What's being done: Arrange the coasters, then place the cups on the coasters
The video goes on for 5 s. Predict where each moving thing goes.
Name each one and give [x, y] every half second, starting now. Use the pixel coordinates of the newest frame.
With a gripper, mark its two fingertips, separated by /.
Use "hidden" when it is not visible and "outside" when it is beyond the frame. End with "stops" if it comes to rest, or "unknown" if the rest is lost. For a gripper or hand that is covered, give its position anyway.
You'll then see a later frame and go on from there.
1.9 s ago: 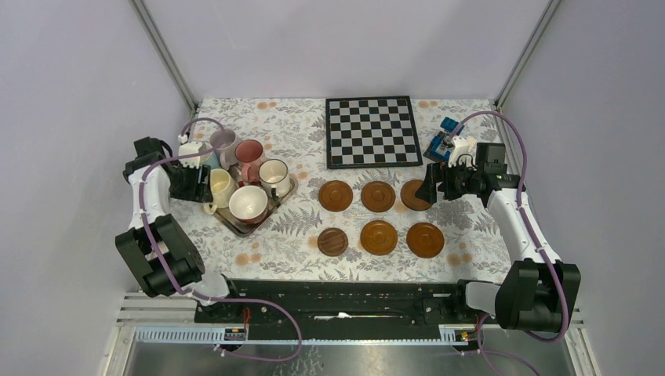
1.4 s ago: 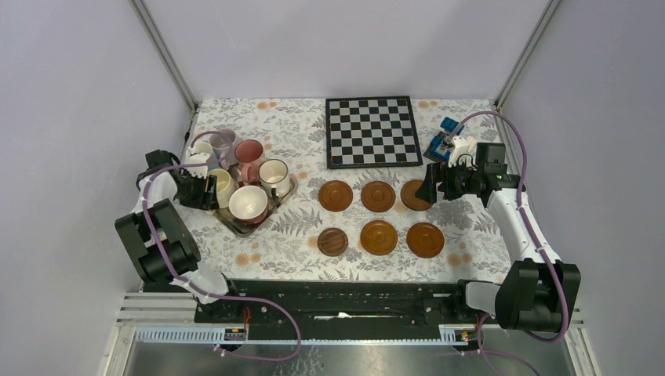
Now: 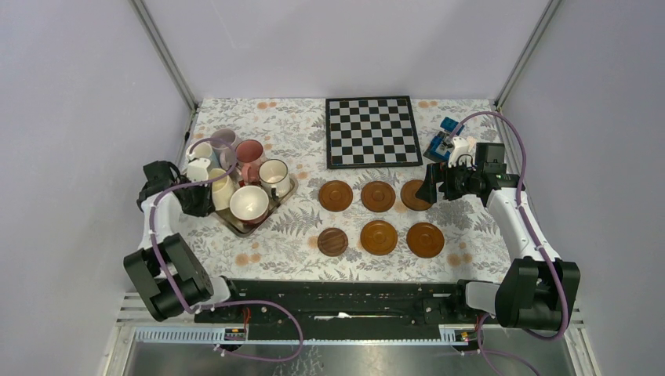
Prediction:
pale yellow mug: [219, 188] [270, 183] [329, 177] [388, 172] [413, 185] [421, 187] stops
robot's left gripper: [211, 207]/[215, 208] [207, 180]/[211, 182] [292, 157]/[296, 160] [371, 180]/[374, 184] [401, 191]/[403, 194] [405, 194]/[407, 197] [407, 195]/[409, 198] [408, 197]/[410, 200] [408, 196]/[411, 199] [406, 196]/[409, 199] [403, 191]/[414, 203]
robot's right gripper: [417, 194]/[439, 188] [417, 194]/[439, 188] [421, 188]/[445, 186] [459, 162]/[485, 168] [474, 163]/[499, 174] [470, 169]/[494, 179] stops

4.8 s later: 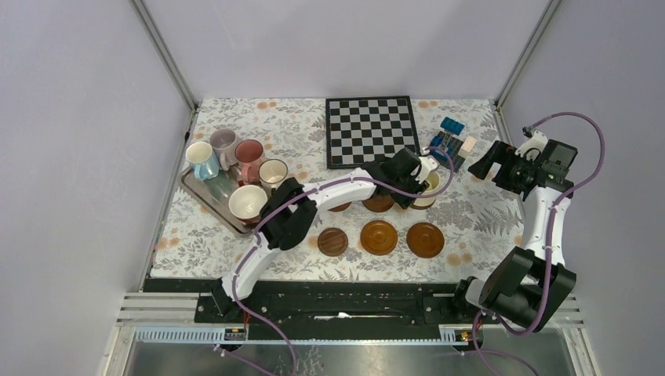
robot's left gripper: [403, 192]/[412, 202] [409, 188]/[420, 201] [410, 192]/[421, 205] [383, 157]/[401, 175] [254, 130]/[272, 135] [215, 151]/[225, 151] [218, 161]/[226, 160] [221, 162]/[230, 161] [218, 161]/[228, 160] [223, 167]/[232, 166] [226, 168]/[233, 167]
robot's right gripper: [470, 168]/[494, 178] [470, 169]/[494, 178] [469, 168]/[493, 178] [467, 171]/[490, 178] [461, 174]/[485, 179] stops

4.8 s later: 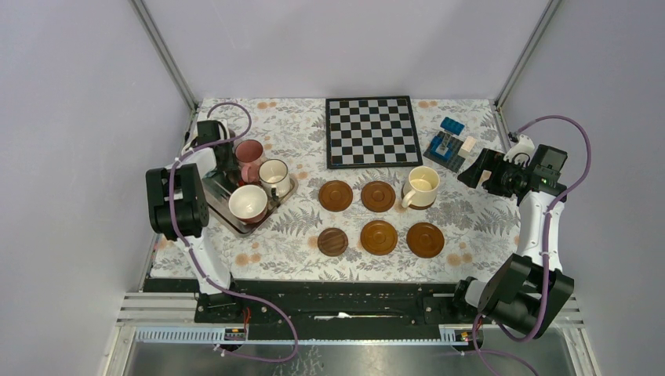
lilac mug: [223, 146] [224, 146] [225, 144] [228, 136] [244, 124] [308, 129] [374, 152] [428, 204] [434, 212] [430, 217] [429, 224]
robot's left gripper: [224, 168]/[233, 167] [228, 168]/[232, 167] [229, 167]/[234, 166] [228, 158]/[232, 157] [231, 135]/[235, 134] [294, 122]/[298, 123] [355, 170]/[360, 173] [410, 220]/[413, 224] [410, 224]/[414, 227] [411, 236]/[415, 239] [410, 242]/[414, 245]
robot's right gripper: [459, 176]/[482, 182] [459, 177]/[482, 183] [458, 178]/[482, 184] [458, 178]/[482, 184] [458, 178]/[482, 184] [459, 175]/[482, 182] [469, 162]/[492, 174] [476, 161]/[501, 176] stops

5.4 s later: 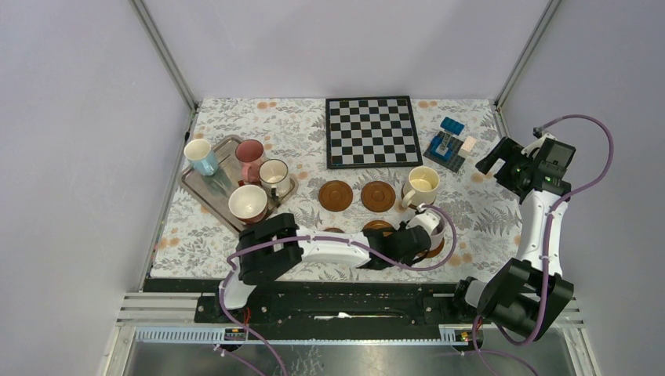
robot's left gripper: [409, 245]/[413, 248] [412, 249]/[416, 252] [412, 243]/[423, 251] [413, 246]/[427, 257] [412, 245]/[427, 258] [410, 244]/[427, 259] [414, 249]/[426, 260] [391, 240]/[413, 261] [355, 189]/[379, 208] [236, 140]/[261, 142] [232, 167]/[248, 169]
robot's right gripper: [478, 164]/[503, 180] [477, 164]/[502, 180] [477, 164]/[502, 179] [477, 164]/[502, 179] [477, 164]/[502, 179] [477, 164]/[502, 179] [477, 164]/[502, 179] [476, 164]/[501, 178] [470, 165]/[495, 177] [464, 170]/[490, 178] [460, 174]/[486, 180]

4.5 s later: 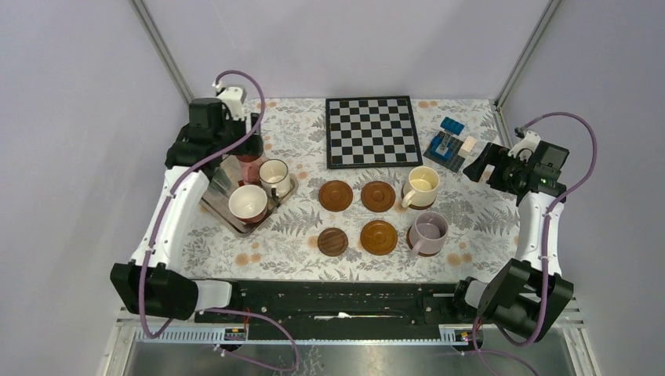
pink mug: [249, 159] [249, 159] [249, 159] [249, 159] [249, 155] [245, 144] [258, 120] [355, 150] [380, 185] stops
robot's left gripper: [237, 139]/[263, 142] [232, 167]/[248, 169] [239, 172]/[250, 173] [243, 173]/[253, 174] [245, 174]/[249, 174] [237, 164]/[242, 164] [250, 134]/[255, 135] [343, 168]/[347, 171] [364, 196]/[367, 199] stops

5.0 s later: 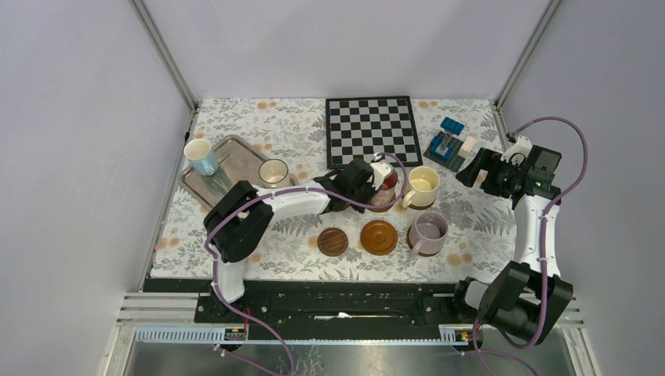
white mug with black rim: [274, 178] [274, 178] [274, 178] [274, 178] [274, 178] [274, 178] [274, 178] [274, 178] [275, 177] [279, 173] [296, 157]
robot's left gripper: [366, 199]/[369, 202] [362, 189]/[379, 204] [346, 169]/[369, 187] [254, 140]/[284, 143] [264, 185]/[280, 188] [268, 187]/[282, 190] [270, 190]/[283, 192] [272, 193]/[284, 195] [273, 196]/[278, 197] [271, 196]/[274, 196] [300, 187]/[303, 188]

